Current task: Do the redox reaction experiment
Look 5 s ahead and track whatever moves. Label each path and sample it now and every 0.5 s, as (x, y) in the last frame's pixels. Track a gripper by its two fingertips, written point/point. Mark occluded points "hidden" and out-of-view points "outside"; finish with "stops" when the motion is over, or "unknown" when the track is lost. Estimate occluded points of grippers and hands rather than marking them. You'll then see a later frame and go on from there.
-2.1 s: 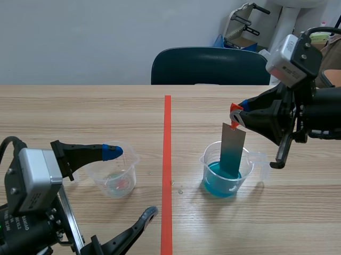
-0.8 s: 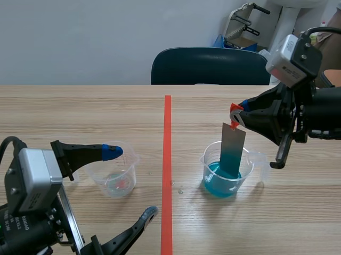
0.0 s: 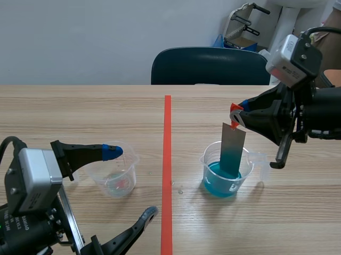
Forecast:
metal strip with red tape tab: (232, 148) (232, 148) (232, 148) (232, 148) (232, 148) (230, 147) (228, 145) (225, 135) (233, 114) (235, 103) (236, 92)
robot's right gripper: (236, 114)/(236, 114) (236, 114)/(236, 114) (236, 114)/(236, 114) (236, 114)/(236, 114) (236, 114)/(236, 114) (236, 114)/(236, 113) (229, 109)/(230, 108) (229, 101)/(230, 100) (239, 58)/(239, 57) (247, 29)/(247, 28) (247, 28)/(247, 27)

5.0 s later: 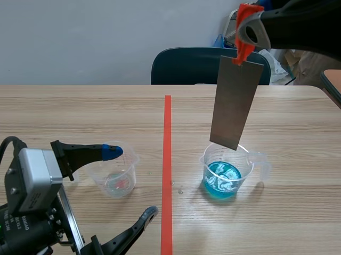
robot's left gripper: (119, 155)/(151, 204) (119, 155)/(151, 204) (119, 155)/(151, 204) (119, 155)/(151, 204) (119, 155)/(151, 204) (119, 155)/(151, 204) (119, 155)/(151, 204) (119, 155)/(151, 204) (119, 155)/(150, 204) (134, 170)/(134, 170) (151, 132)/(151, 132)

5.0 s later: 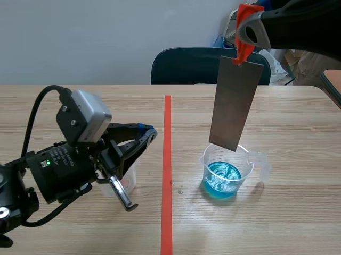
robot's left gripper: (151, 132)/(151, 132) (184, 136)/(184, 136) (184, 142)/(184, 142) (183, 142)/(183, 142) (155, 136)/(184, 171) (111, 158)/(150, 205) (74, 162)/(118, 233) (60, 182)/outside (55, 180)/(104, 252) (29, 171)/(85, 216) (27, 178)/(82, 220)

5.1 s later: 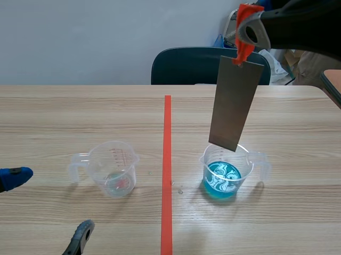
metal strip with red tape tab: (235, 93) (235, 93) (235, 93) (235, 93) (235, 93) (235, 93) (235, 93) (235, 93) (234, 93) (227, 87) (207, 92)
robot's left gripper: (27, 178)/(82, 220) (27, 178)/(82, 220) (27, 178)/(82, 220) (27, 178)/(82, 220) (27, 178)/(82, 220) (27, 178)/(82, 220) (27, 178)/(82, 220) (27, 178)/(82, 220) (13, 175)/(72, 224) outside outside
robot's right gripper: (247, 29)/(247, 27) (247, 29)/(247, 27) (247, 29)/(247, 27) (247, 29)/(247, 27) (247, 29)/(247, 27) (247, 29)/(247, 27) (247, 29)/(247, 27) (247, 29)/(247, 27) (246, 28)/(247, 27) (238, 20)/(239, 19) (212, 27)/(213, 26)

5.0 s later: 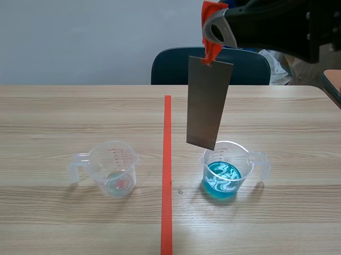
metal strip with red tape tab: (207, 92) (203, 76) (149, 79) (105, 78) (81, 84) (80, 87) stops
robot's right gripper: (212, 27)/(213, 26) (206, 8)/(206, 6) (138, 9)/(138, 8) (79, 2)/(79, 2) (48, 17)/(49, 16) (48, 18)/(49, 18) stops

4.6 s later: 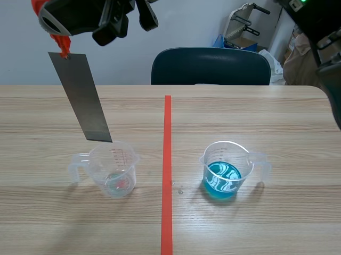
metal strip with red tape tab: (80, 88) (80, 88) (80, 88) (75, 86) (87, 109) (99, 132) (106, 147) (105, 153) (104, 161) (101, 170) (101, 171)
robot's right gripper: (48, 20)/(48, 19) (48, 20)/(48, 19) (48, 20)/(48, 19) (43, 13)/(44, 12) (66, 68)/(66, 68) (83, 98)/(83, 98) (85, 112)/(85, 111) (86, 112)/(86, 111) (79, 141)/(94, 98) (72, 163)/(85, 114) (72, 163)/(85, 114)

